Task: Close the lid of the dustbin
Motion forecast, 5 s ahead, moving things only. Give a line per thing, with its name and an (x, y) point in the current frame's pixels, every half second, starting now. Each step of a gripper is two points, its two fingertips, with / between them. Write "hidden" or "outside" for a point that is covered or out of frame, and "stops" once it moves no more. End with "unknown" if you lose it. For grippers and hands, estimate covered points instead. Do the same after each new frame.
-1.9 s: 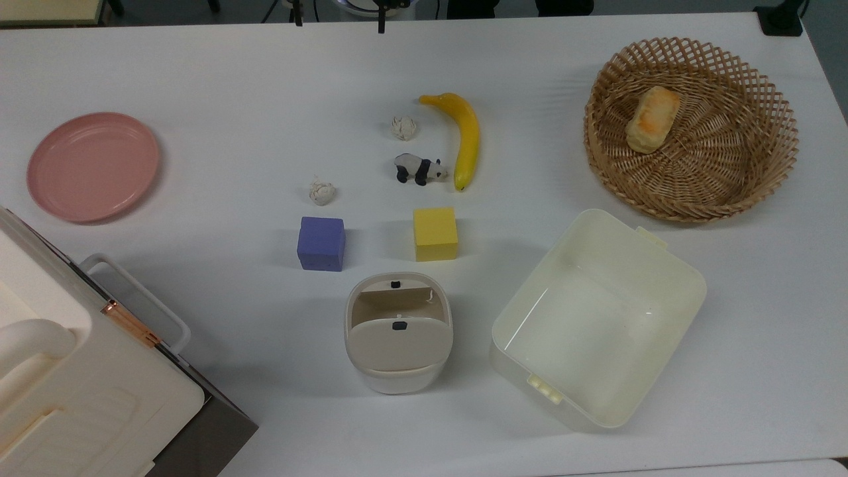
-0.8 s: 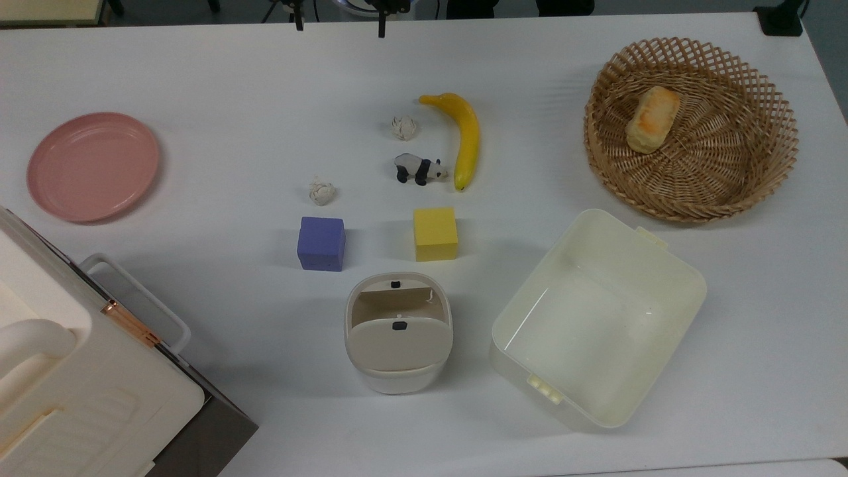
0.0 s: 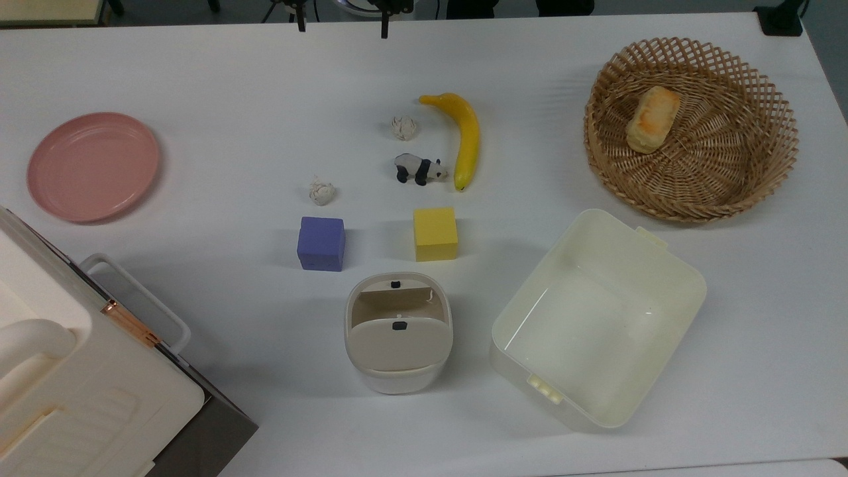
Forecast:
gripper: (309, 34)/(383, 39) (310, 40)/(384, 46) (312, 45)/(387, 51) (338, 58)/(365, 59) (352, 59)/(352, 59) (358, 88)/(359, 88) (361, 156)/(362, 156) (367, 210)/(368, 210) (391, 265)/(392, 265) (395, 292)/(396, 292) (396, 310)/(397, 310)

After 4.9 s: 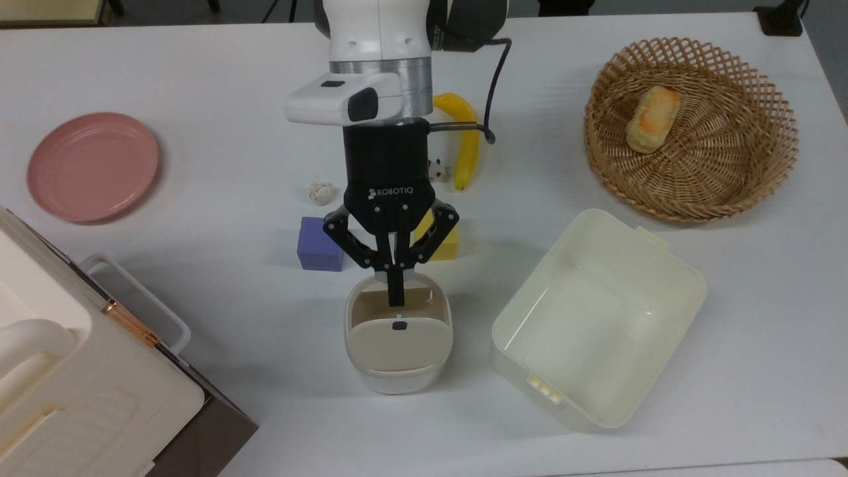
white dustbin lid: (399, 344) (399, 344) (399, 344) (399, 332) (398, 326) stops
gripper: (396, 304)/(397, 304) (389, 336)/(390, 336) (388, 343)/(388, 343) (390, 326)/(391, 326) (397, 312)/(397, 312) (399, 313)/(400, 313) (404, 313)/(405, 313) (403, 295)/(404, 295) (388, 201)/(388, 201) (348, 79)/(350, 79) (308, 44)/(337, 43)

